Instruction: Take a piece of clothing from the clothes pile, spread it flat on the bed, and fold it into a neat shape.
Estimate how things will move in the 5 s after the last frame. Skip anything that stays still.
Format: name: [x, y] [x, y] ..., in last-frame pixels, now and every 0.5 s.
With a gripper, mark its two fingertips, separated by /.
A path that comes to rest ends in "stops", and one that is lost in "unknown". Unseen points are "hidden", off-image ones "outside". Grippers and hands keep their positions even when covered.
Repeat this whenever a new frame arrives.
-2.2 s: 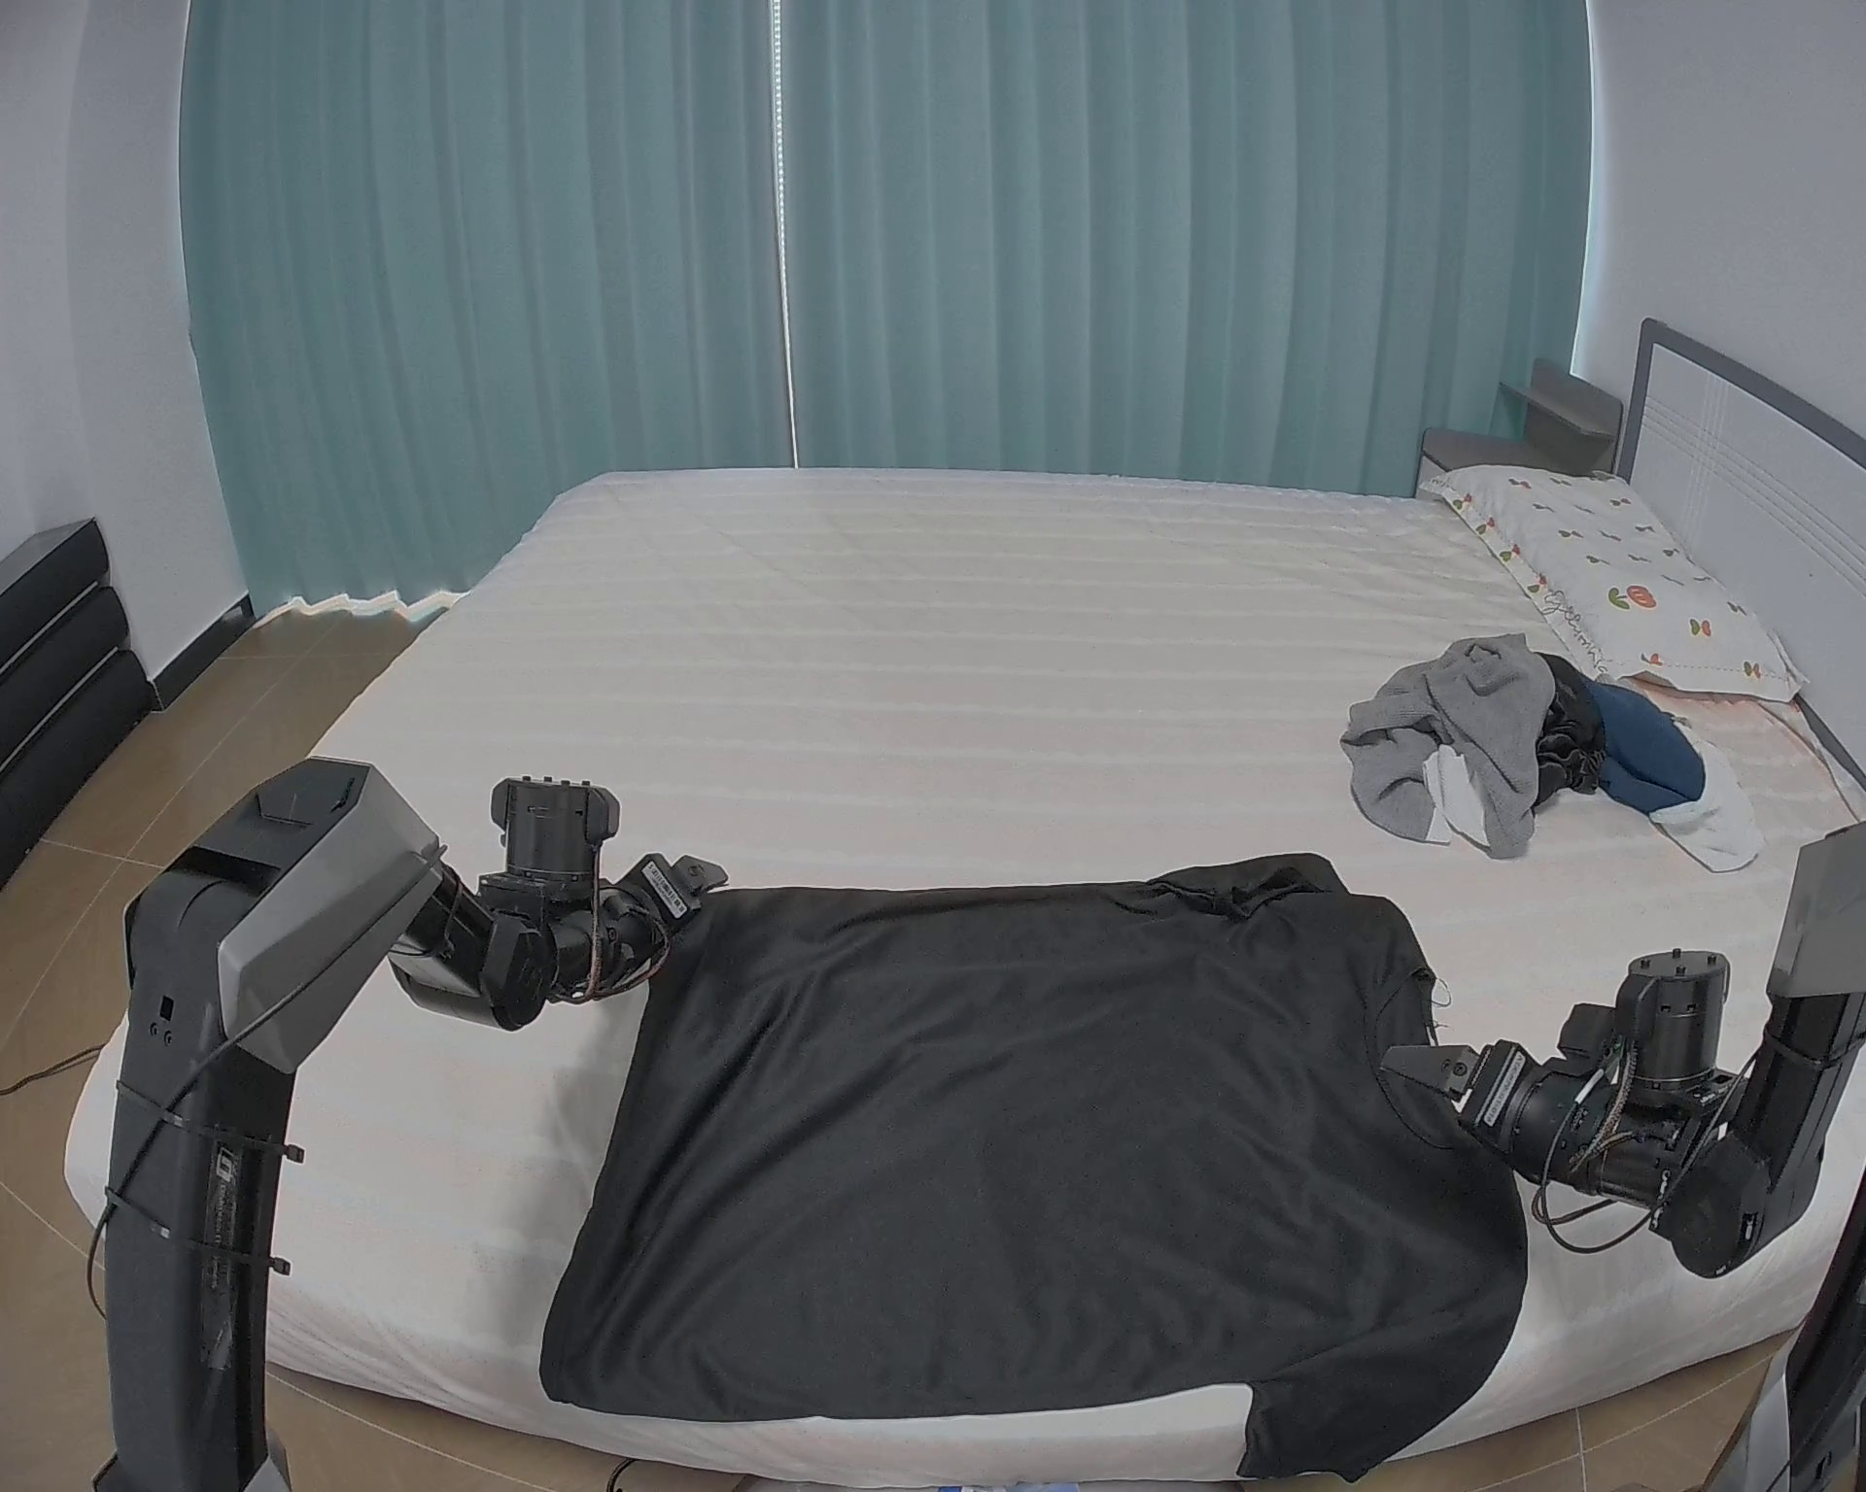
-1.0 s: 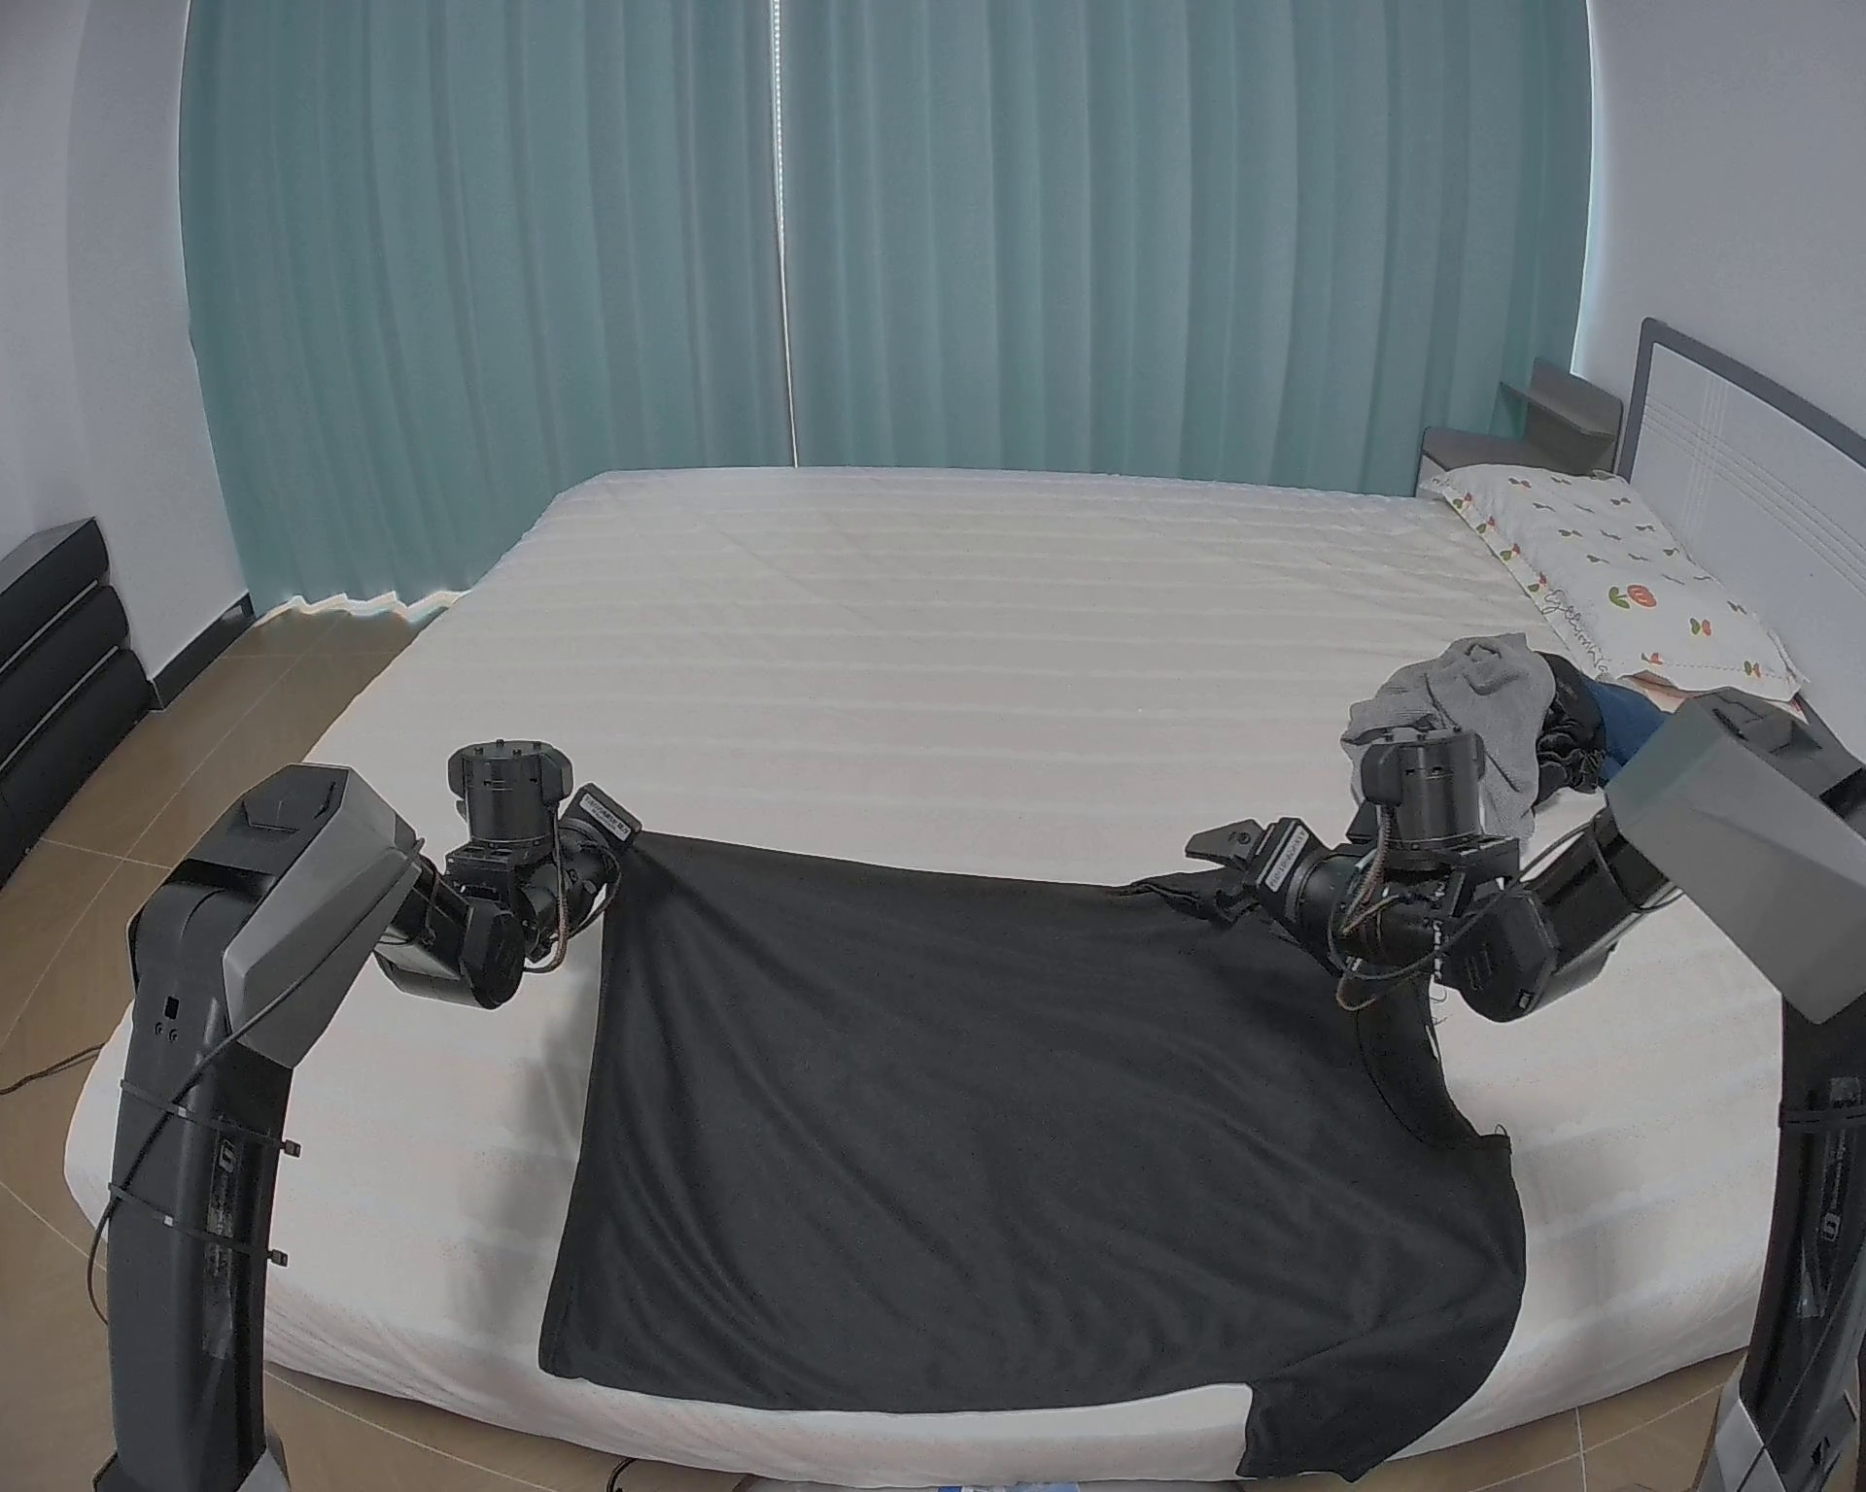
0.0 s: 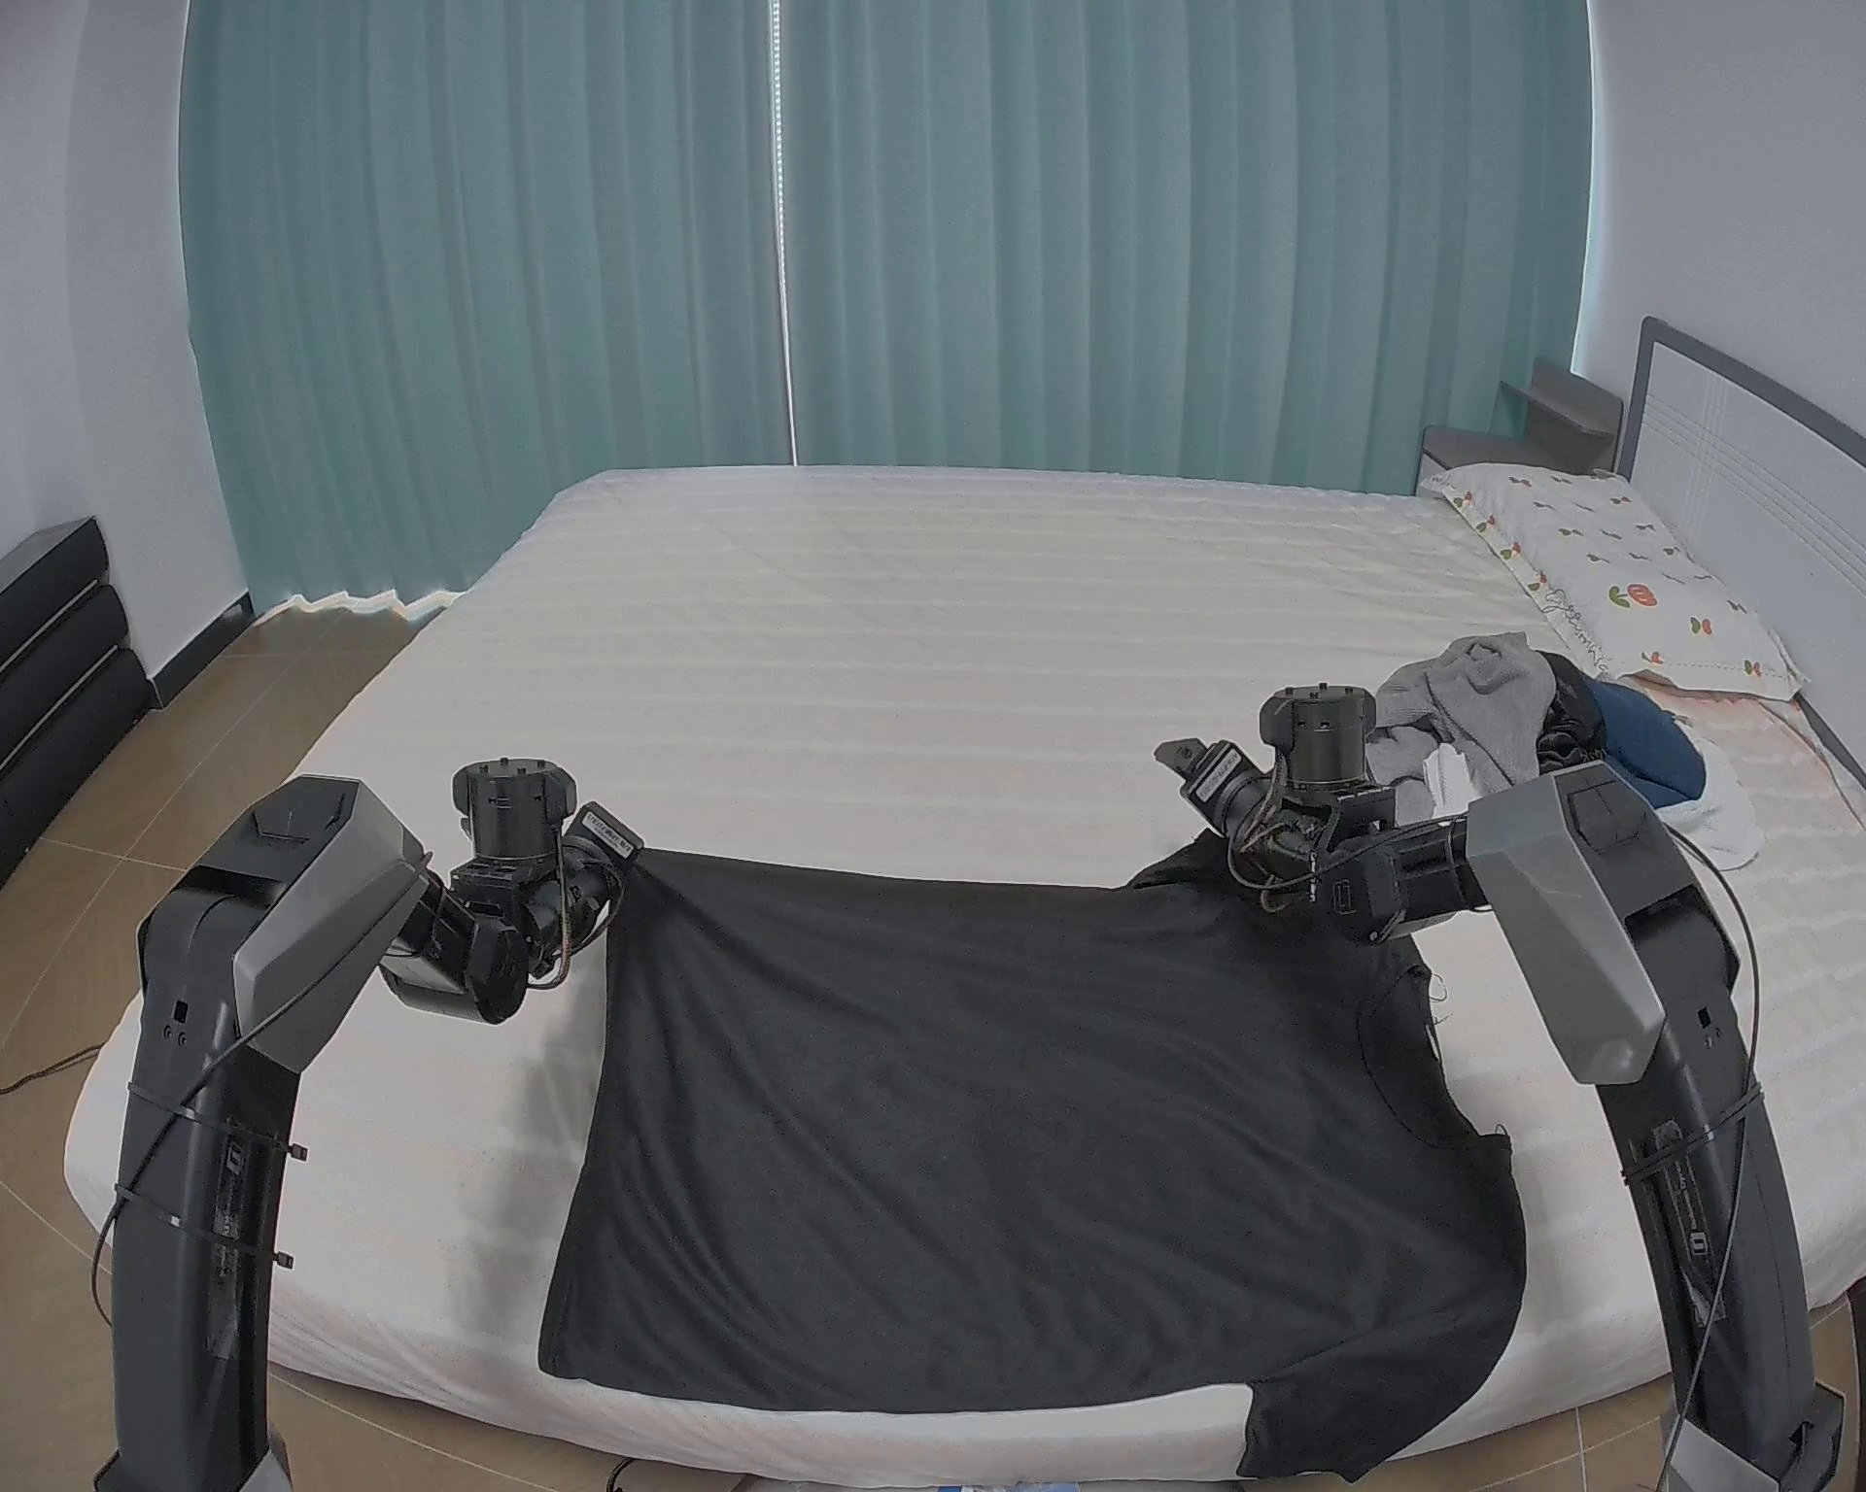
black T-shirt: [1032, 1142] [1032, 1144] [1032, 1145] [1032, 1145] [1032, 1145] [1032, 1145] [1033, 1137] [1037, 1098] [1044, 1086] [1044, 1095] [1044, 1102]
robot's left gripper: [613, 855]/[617, 850] [613, 857]/[616, 852] [615, 858]/[618, 853] [615, 857]/[619, 852] [612, 856]/[615, 851] [613, 859]/[617, 854] [611, 855]/[614, 850] [597, 822]/[600, 817] [606, 830]/[610, 825] [583, 888]/[639, 804] [545, 913]/[605, 820]
robot's right gripper: [1177, 724]/[1247, 800] [1279, 773]/[1353, 833] [1342, 823]/[1418, 871] [1374, 866]/[1378, 868] [1370, 843]/[1391, 857] [1333, 873]/[1396, 907] [1369, 858]/[1373, 861] [1390, 763]/[1394, 766] [1371, 790]/[1376, 794] [1343, 790]/[1415, 841] [1380, 864]/[1452, 928]

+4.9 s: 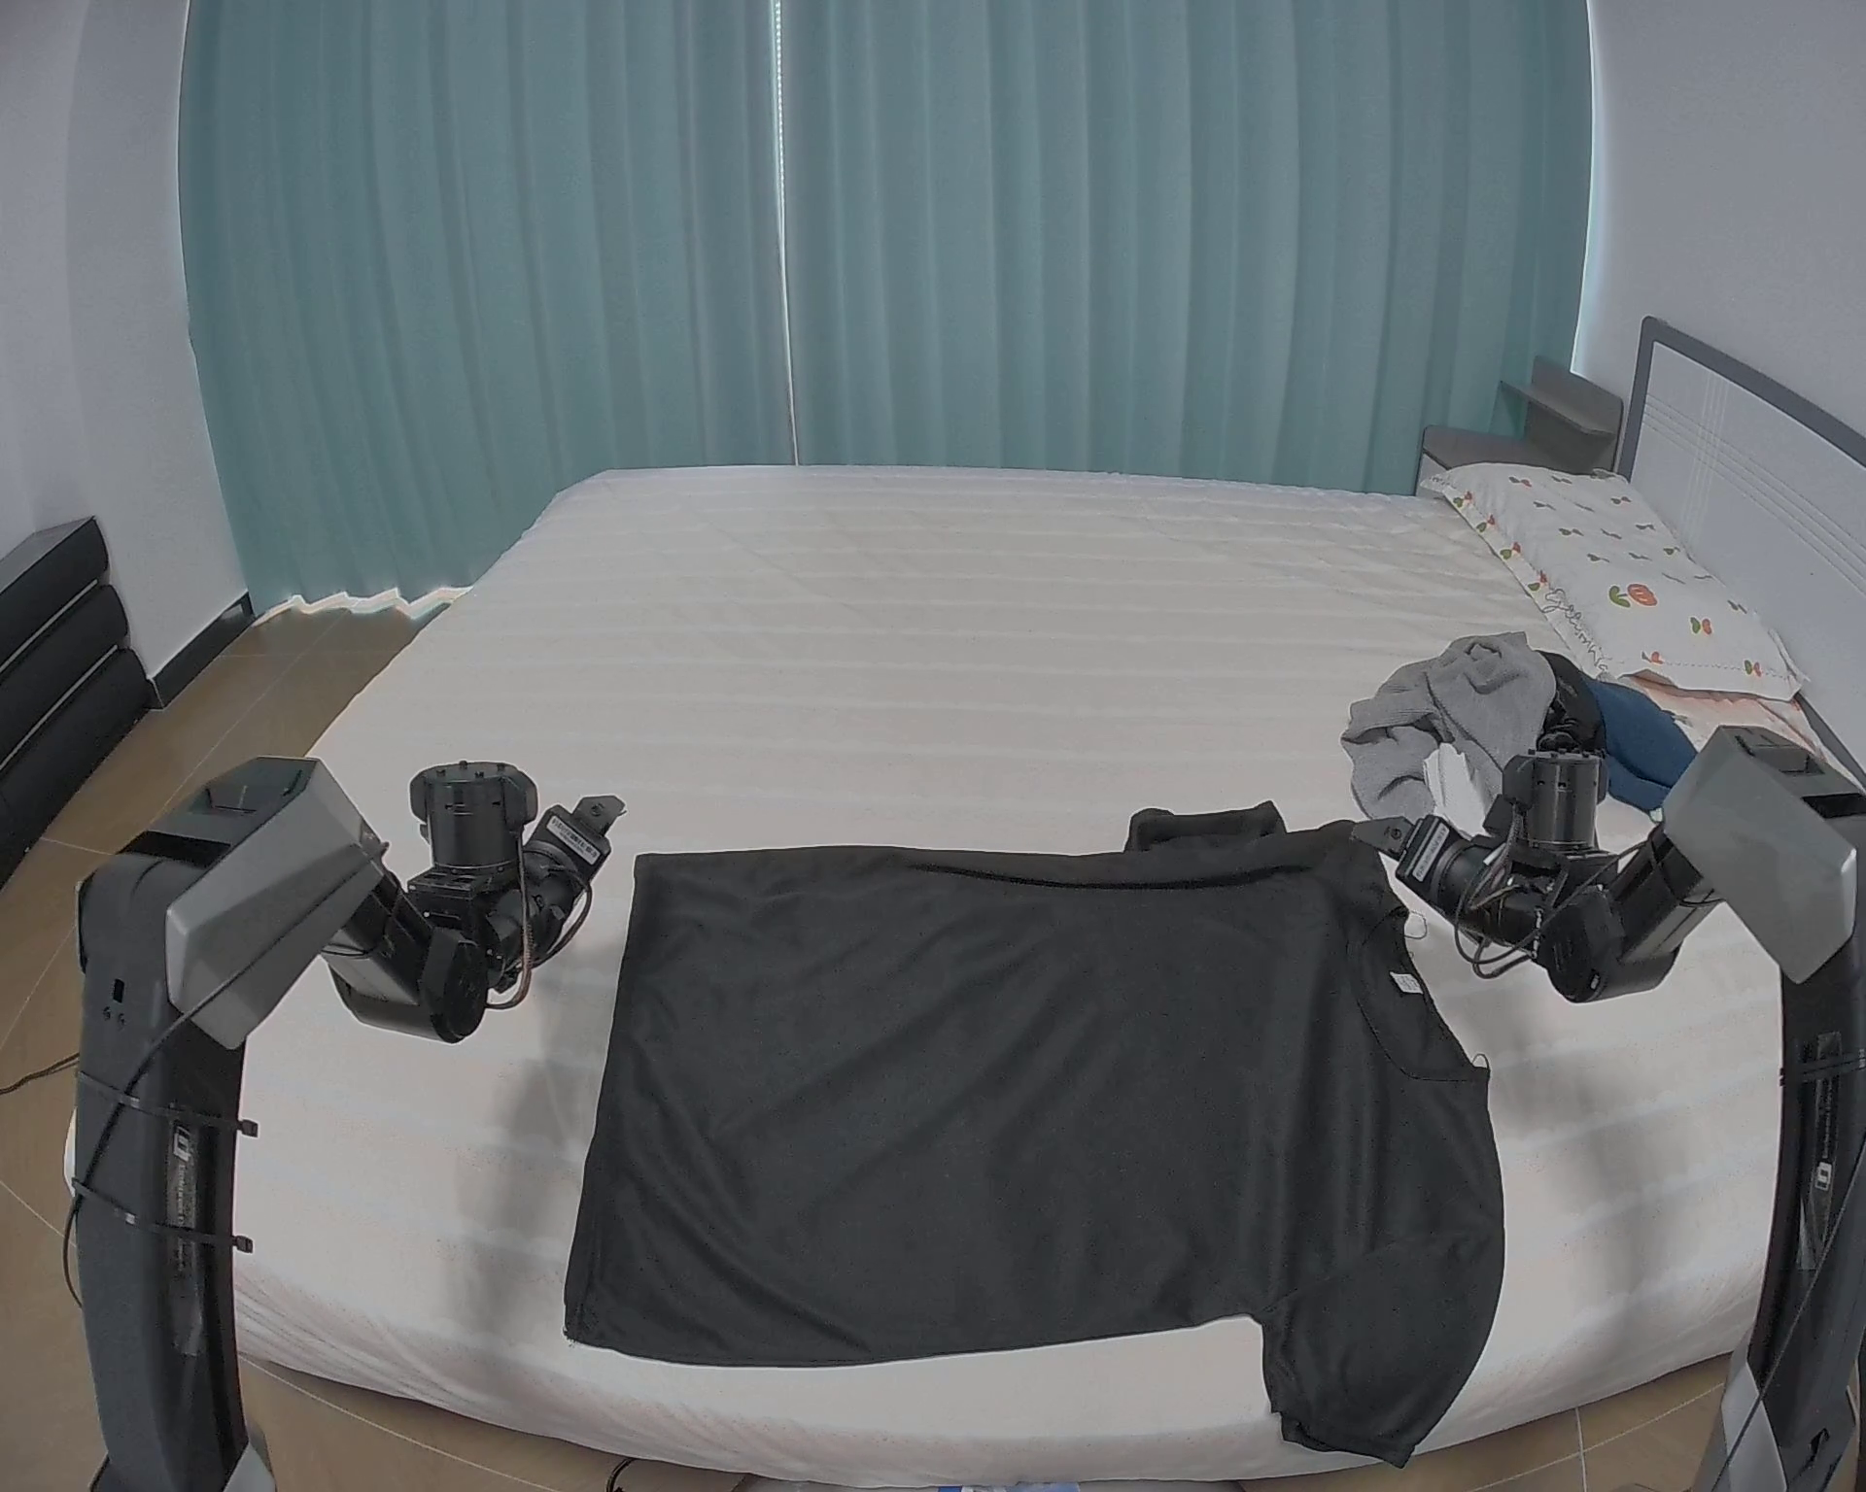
black T-shirt: [1044, 1102] [1044, 1102] [1038, 1046] [1035, 1026] [1019, 1031] [1002, 1035] [985, 1040] stops
robot's left gripper: [554, 904]/[613, 812] [518, 1029]/[587, 930] [525, 1157]/[601, 1061] [532, 1163]/[606, 1063] [521, 1169]/[602, 1080] [498, 1238]/[594, 1194] [510, 1236]/[609, 1195] [544, 1228]/[551, 1225] [522, 1224]/[529, 1221] stops
robot's right gripper: [1369, 834]/[1440, 896] [1426, 988]/[1500, 1057] [1458, 1077]/[1526, 1143] [1455, 1087]/[1524, 1152] [1451, 1091]/[1521, 1154] [1440, 1103]/[1512, 1165] [1434, 1107]/[1507, 1168] [1430, 1114]/[1503, 1174] [1402, 1127]/[1479, 1184] [1350, 1132]/[1437, 1181] [1387, 1109]/[1392, 1112]

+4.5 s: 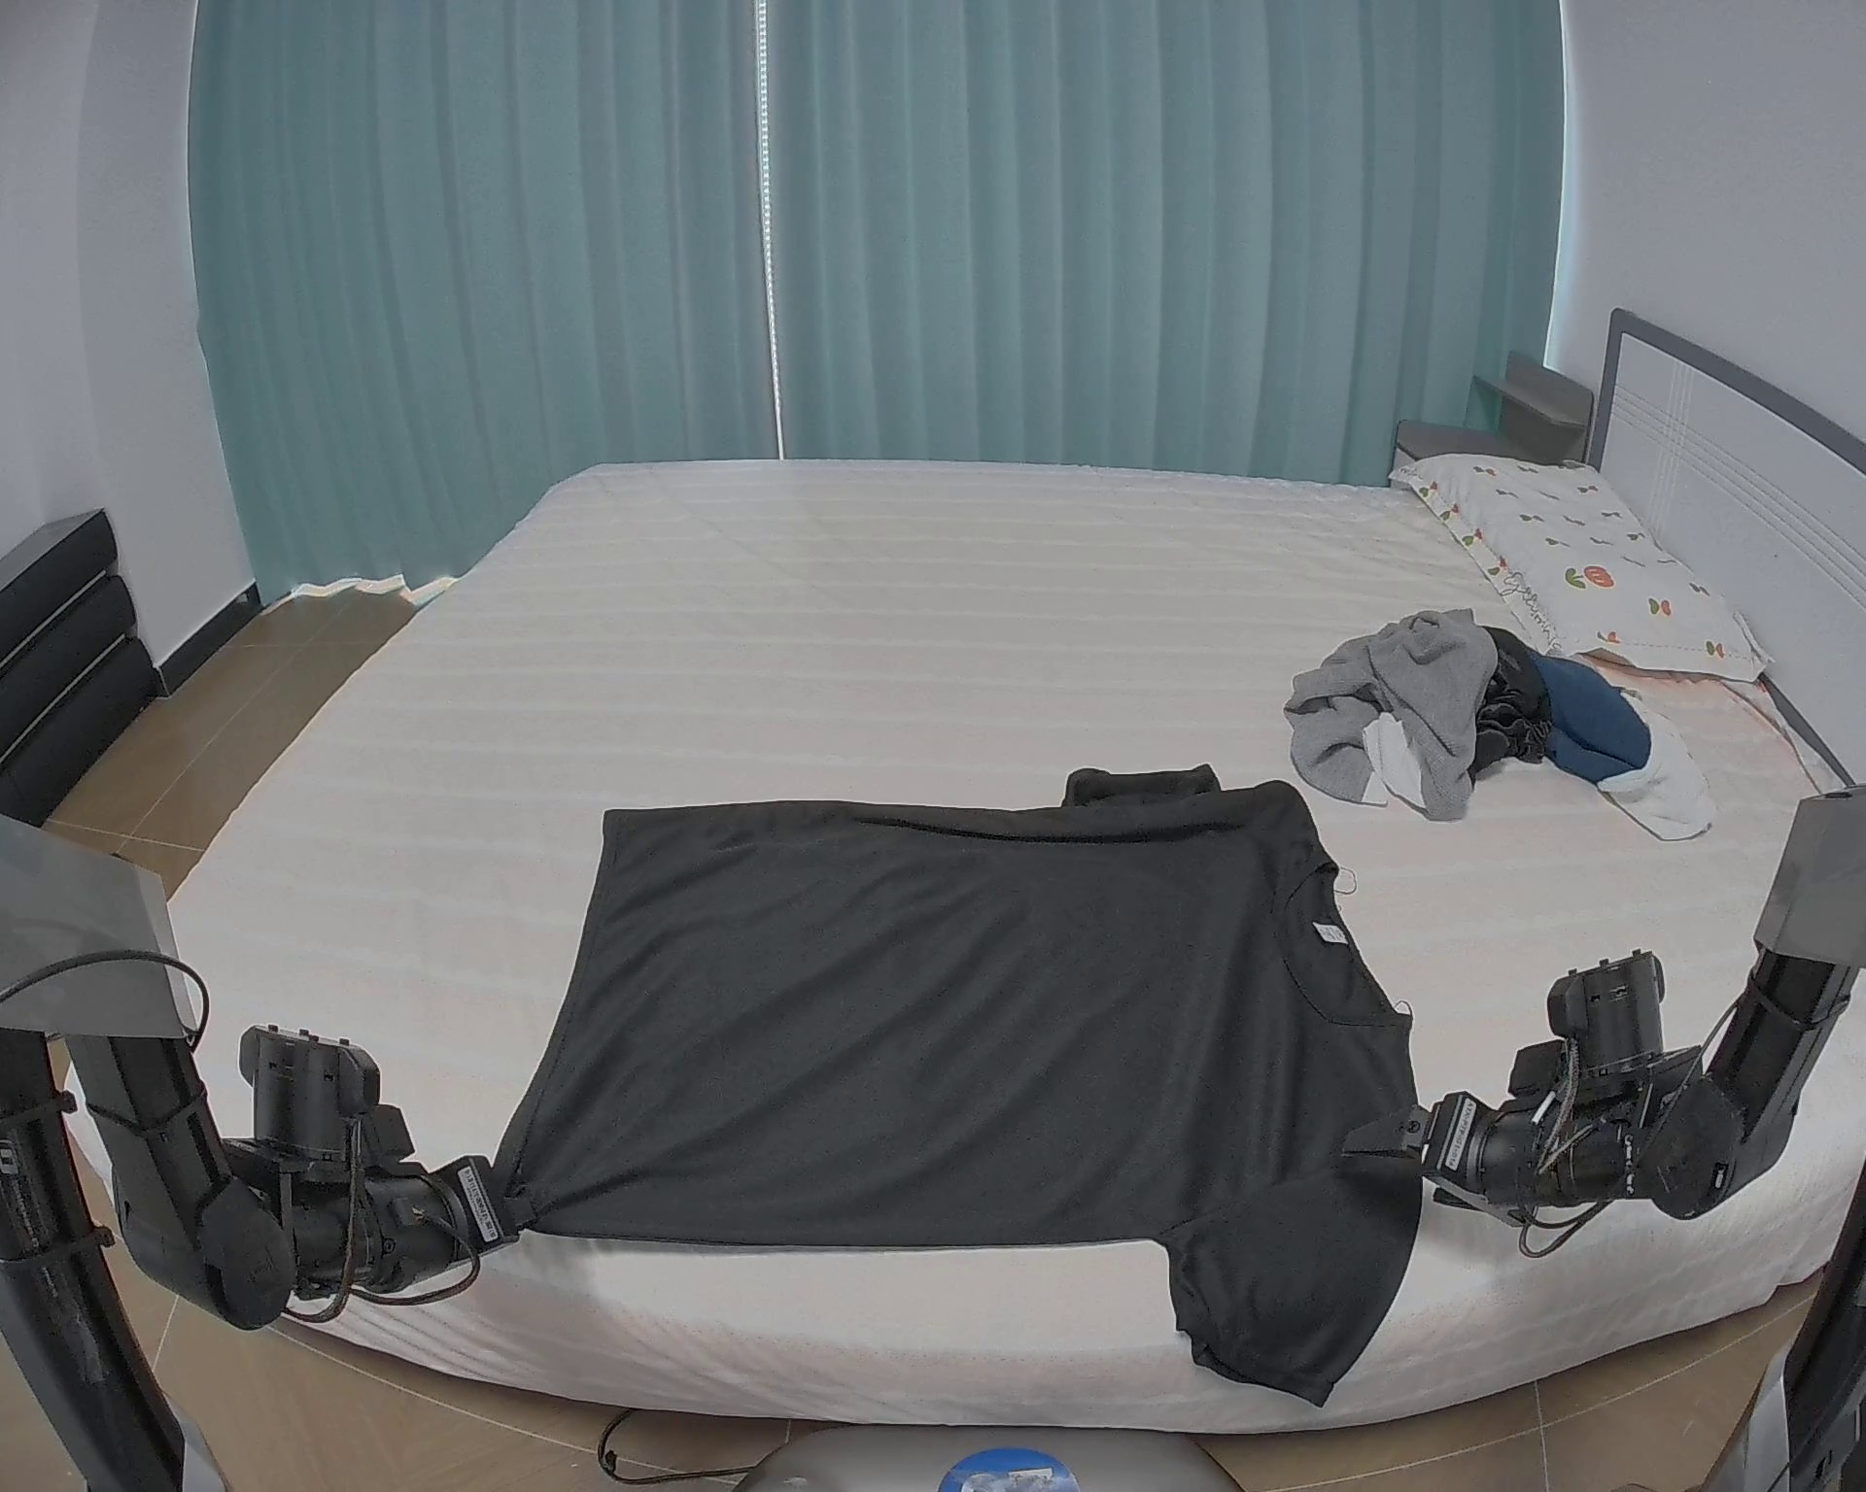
black T-shirt: [980, 1035] [976, 1031] [971, 1028] [968, 1026] [968, 1026] [968, 1026] [969, 1045] [970, 1068] [971, 1090] [971, 1125] [968, 1163]
robot's left gripper: [520, 1215]/[527, 1212] [519, 1217]/[526, 1214] [519, 1217]/[526, 1214] [518, 1217]/[525, 1214] [517, 1217]/[524, 1214] [517, 1216]/[524, 1213] [515, 1220]/[522, 1217] [488, 1265]/[496, 1264] [469, 1294]/[477, 1295] [450, 1332]/[459, 1333] [422, 1360]/[431, 1363]
robot's right gripper: [1350, 1132]/[1437, 1181] [1387, 1109]/[1392, 1112] [1362, 1064]/[1408, 1096] [1376, 1136]/[1454, 1160] [1333, 1182]/[1413, 1190] [1339, 1194]/[1379, 1195] [1402, 1209]/[1406, 1209] [1437, 1254]/[1441, 1254] [1458, 1300]/[1463, 1299] [1482, 1332]/[1487, 1332] [1504, 1349]/[1508, 1348]

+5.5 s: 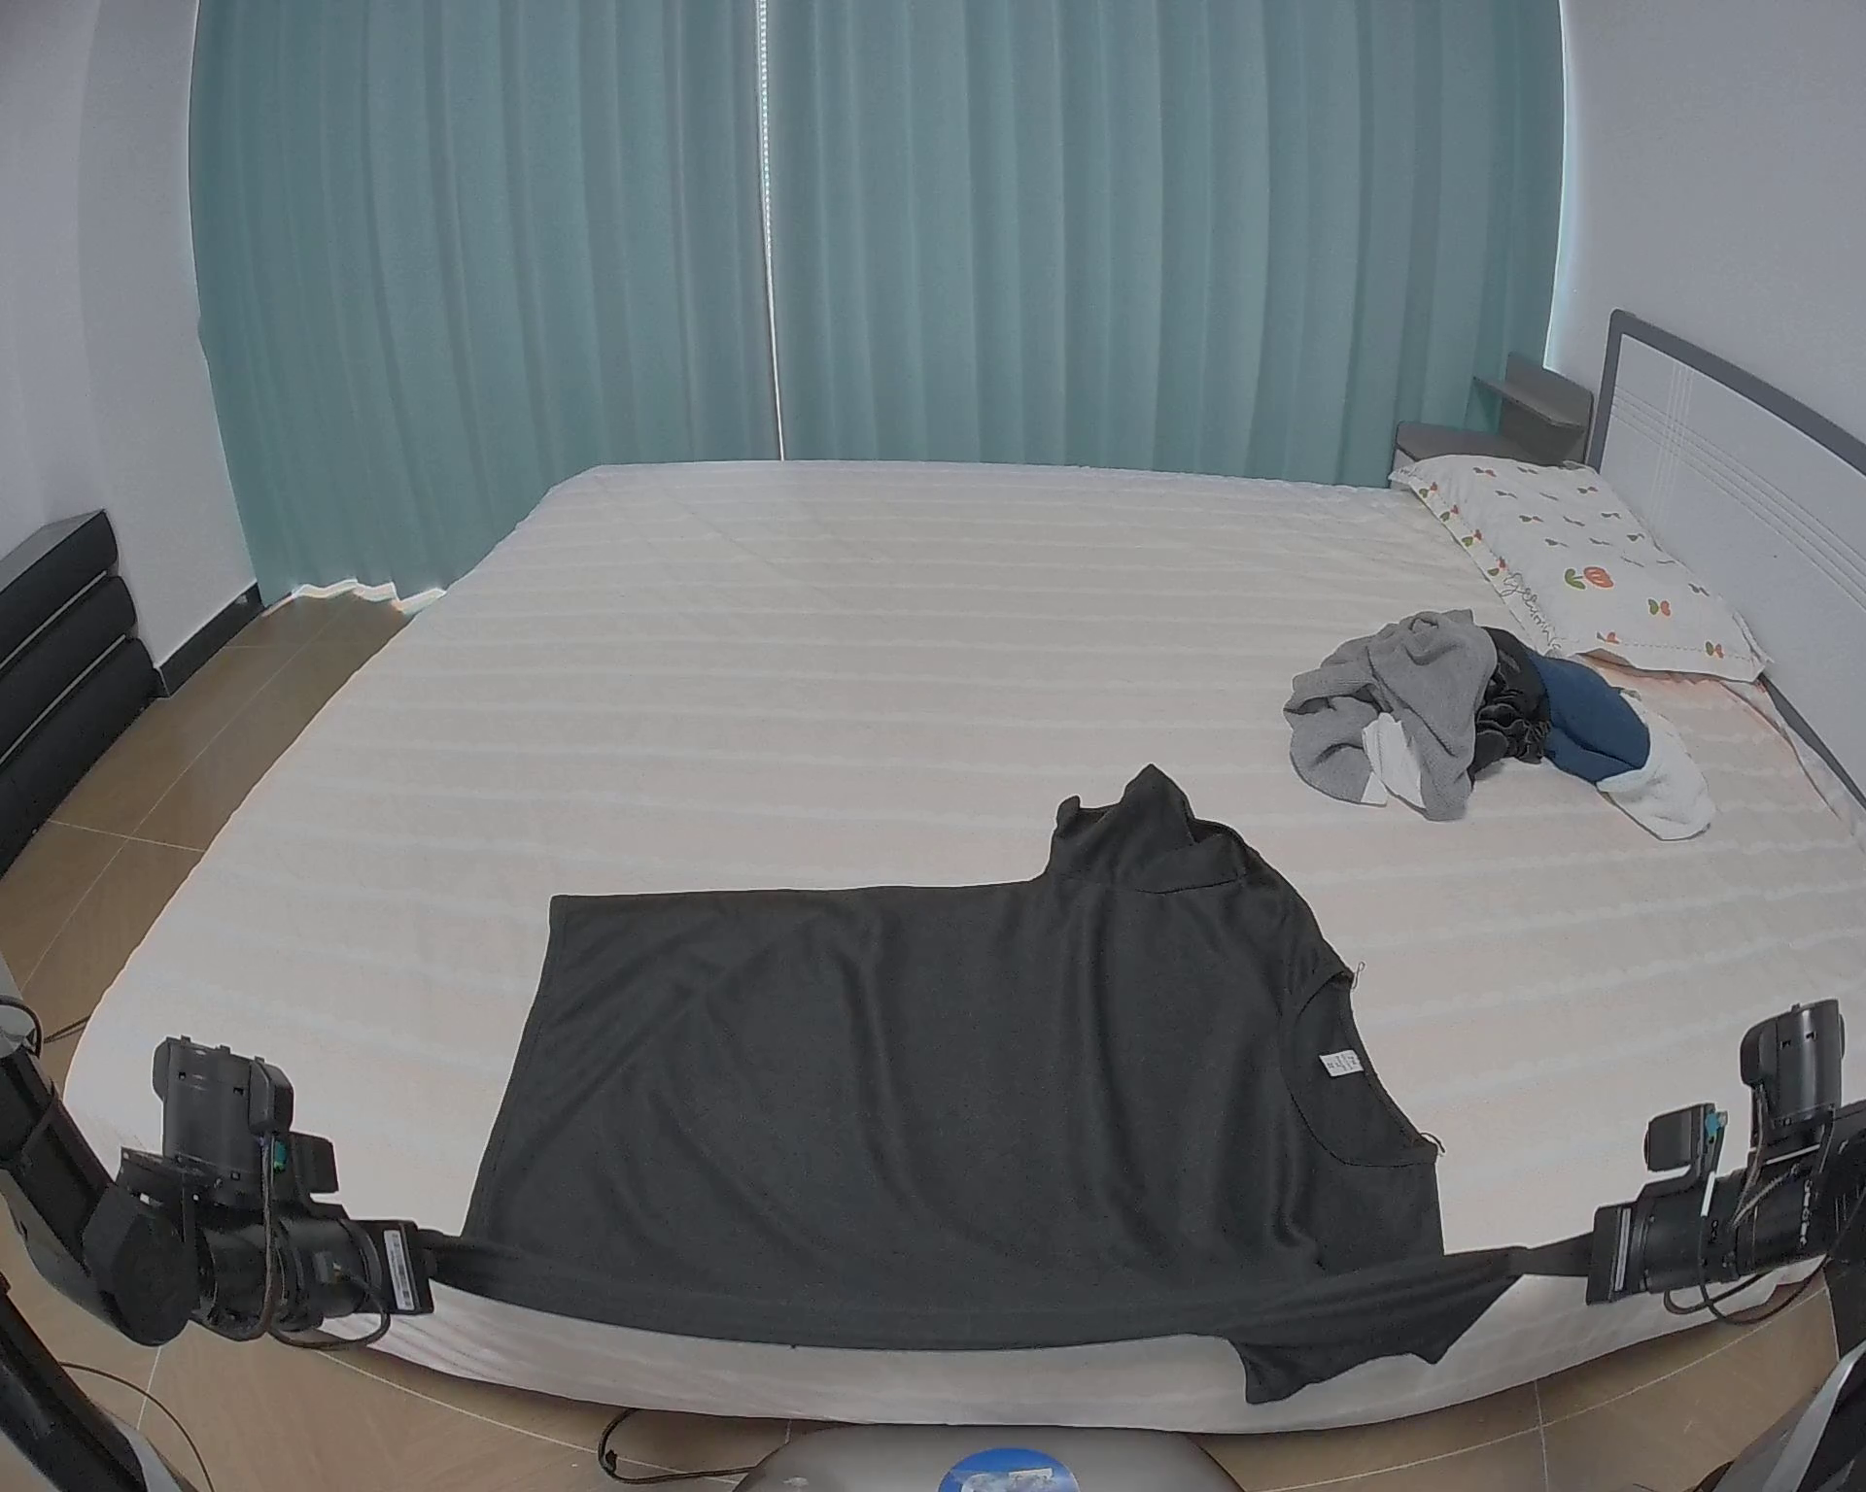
black T-shirt: [977, 1110] [981, 1091] [985, 1072] [978, 1070] stops
robot's left gripper: [419, 1248]/[428, 1248] [419, 1155]/[427, 1153] [432, 1138]/[440, 1136] [473, 1114]/[480, 1111] [487, 1105]/[495, 1101] [458, 1095]/[466, 1092] [471, 1082]/[478, 1079] [504, 1089]/[512, 1085] [475, 1104]/[571, 1041] [462, 1125]/[546, 1045] [454, 1149]/[534, 1065]
robot's right gripper: [1518, 1233]/[1522, 1233] [1509, 1165]/[1513, 1165] [1488, 1124]/[1492, 1125] [1443, 1093]/[1447, 1094] [1425, 1051]/[1429, 1052] [1463, 1060]/[1467, 1062] [1442, 1050]/[1447, 1051] [1385, 1039]/[1389, 1040] [1345, 999]/[1419, 1051] [1325, 1076]/[1407, 1163] [1279, 1097]/[1365, 1188]

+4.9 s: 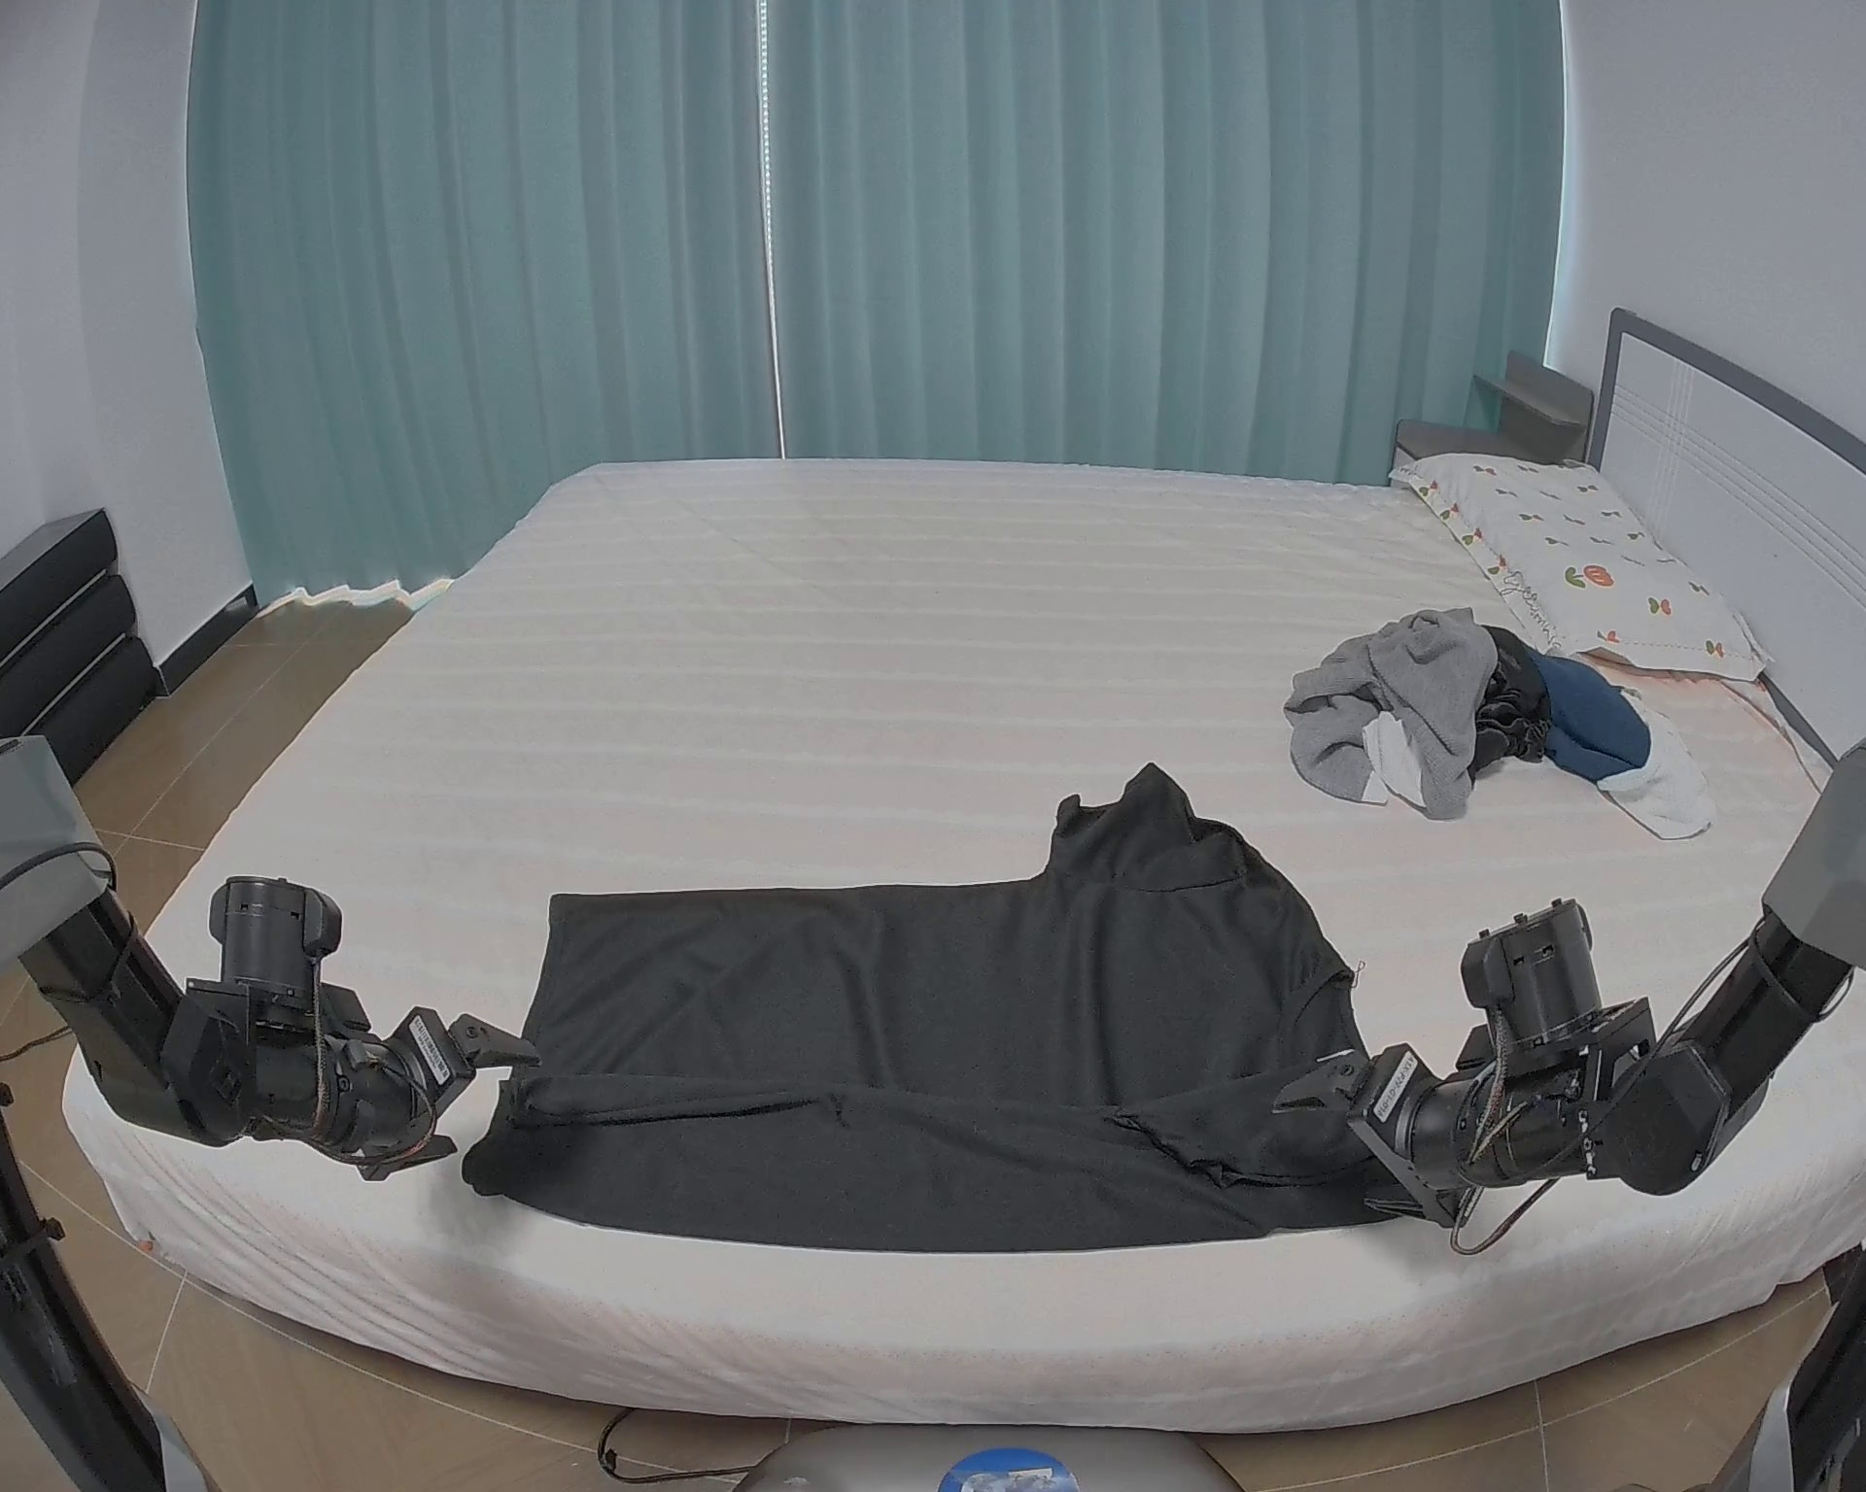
black T-shirt: [968, 1061] [968, 1061] [968, 1061] [968, 1061] [968, 1061] [968, 1061] [968, 1061] [968, 1061] [968, 1061] [966, 1109] [965, 1128]
robot's left gripper: [454, 1146]/[534, 1061] [456, 1153]/[536, 1070] [453, 1152]/[533, 1068] [454, 1154]/[534, 1070] [453, 1153]/[533, 1069] [451, 1152]/[529, 1068] [452, 1154]/[530, 1070] [451, 1154]/[530, 1071] [448, 1141]/[526, 1056] [446, 1126]/[521, 1034] [494, 1162]/[581, 1076]
robot's right gripper: [1284, 1092]/[1369, 1184] [1283, 1096]/[1347, 1161] [1332, 1109]/[1336, 1114] [1296, 1085]/[1377, 1170] [1266, 1073]/[1346, 1166] [1314, 1115]/[1319, 1121] [1343, 1109]/[1348, 1115] [1321, 1139]/[1381, 1201] [1327, 1057]/[1412, 1151] [1310, 994]/[1389, 1094] [1313, 1017]/[1390, 1116]

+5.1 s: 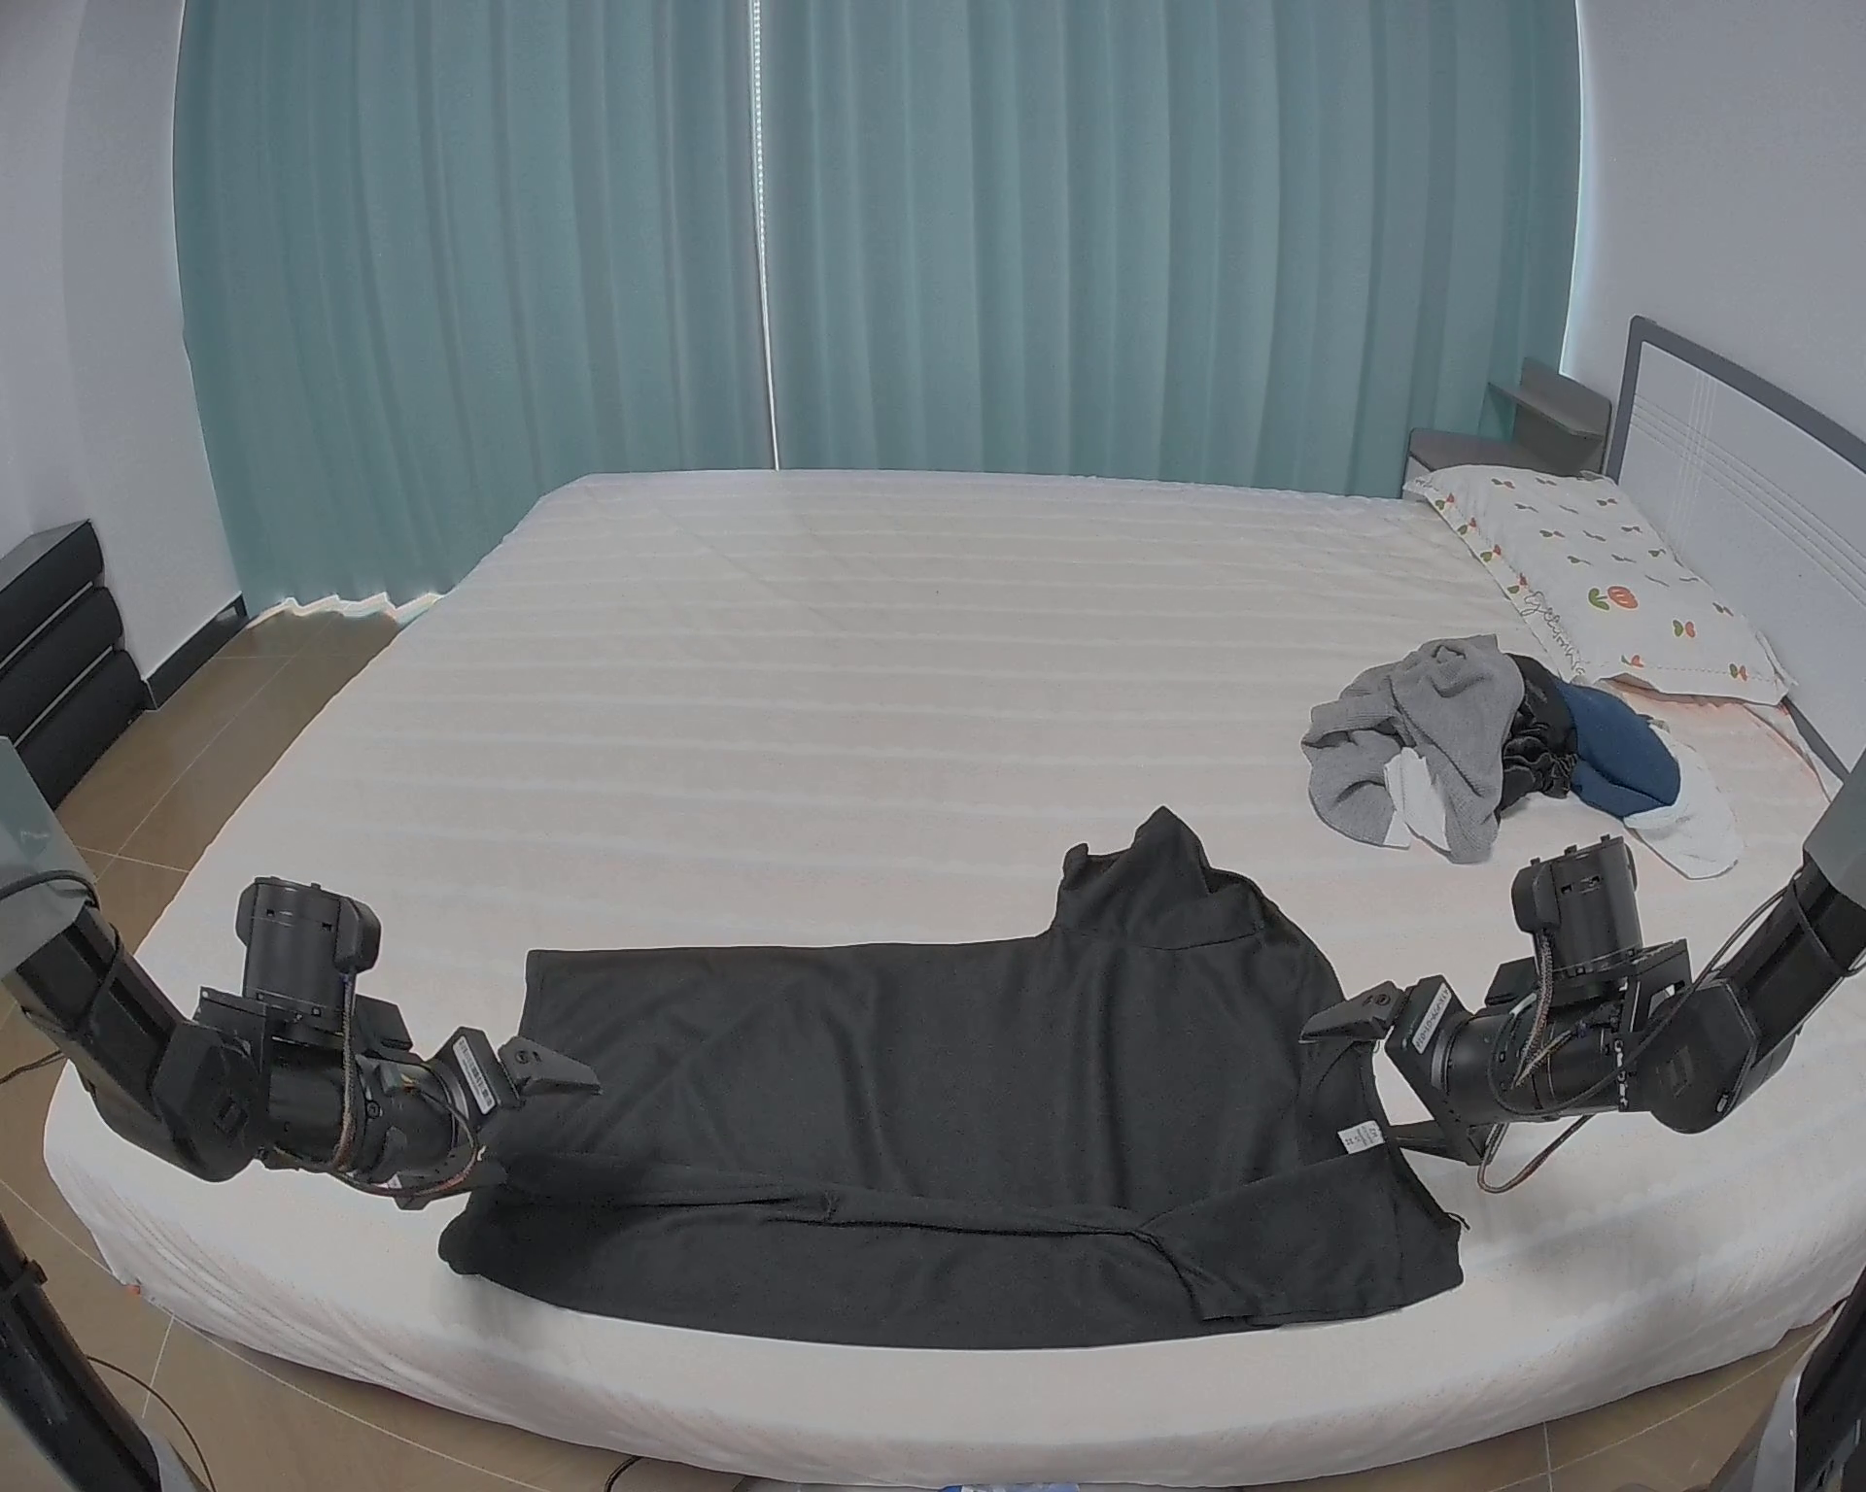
robot's left gripper: [507, 1178]/[599, 1095] [528, 1207]/[629, 1137] [503, 1120]/[593, 1037] [475, 1080]/[552, 989] [488, 1109]/[582, 1050] [509, 1124]/[599, 1075] [534, 1108]/[539, 1105] [488, 1096]/[493, 1093] stops
robot's right gripper: [1312, 1023]/[1390, 1121] [1309, 1029]/[1388, 1126] [1311, 1024]/[1389, 1122] [1319, 1017]/[1395, 1116] [1323, 1013]/[1399, 1112] [1324, 1014]/[1400, 1112] [1327, 1018]/[1411, 1101] [1333, 1043]/[1422, 1105] [1294, 1095]/[1384, 1122] [1286, 1117]/[1368, 1138] [1345, 1133]/[1350, 1135]

